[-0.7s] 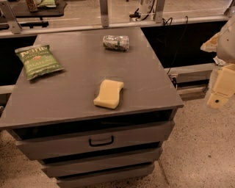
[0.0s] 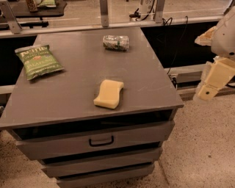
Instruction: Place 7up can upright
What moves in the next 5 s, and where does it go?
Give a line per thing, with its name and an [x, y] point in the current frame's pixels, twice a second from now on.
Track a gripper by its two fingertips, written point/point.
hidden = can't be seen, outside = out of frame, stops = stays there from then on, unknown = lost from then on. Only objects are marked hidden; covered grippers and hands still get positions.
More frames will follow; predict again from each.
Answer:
silver and green 7up can: [116, 43] [116, 43] [116, 43] [116, 43] [116, 43] [116, 43] [116, 43] [116, 43] [116, 44] [117, 42] [123, 35]
robot gripper: [199, 101]/[195, 41] [161, 69]/[167, 20] [132, 48]/[142, 6] [117, 43]/[130, 7] [106, 43]/[122, 13] [104, 47]/[117, 18] [102, 50]/[114, 22] [102, 54]/[112, 27] [104, 53]/[111, 33] [107, 48]/[111, 36] [111, 38]/[115, 28]

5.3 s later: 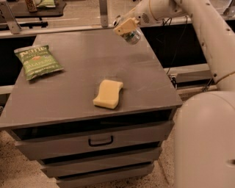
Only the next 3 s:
silver and green 7up can: [127, 30] [126, 32] [126, 35] [125, 38] [123, 45] [123, 49] [124, 52]
robot gripper: [115, 32]/[118, 22] [116, 32]/[120, 23] [118, 32]/[122, 24] [120, 35]/[123, 27] [119, 40]/[122, 33] [119, 45]/[121, 37] [120, 48]/[122, 41]

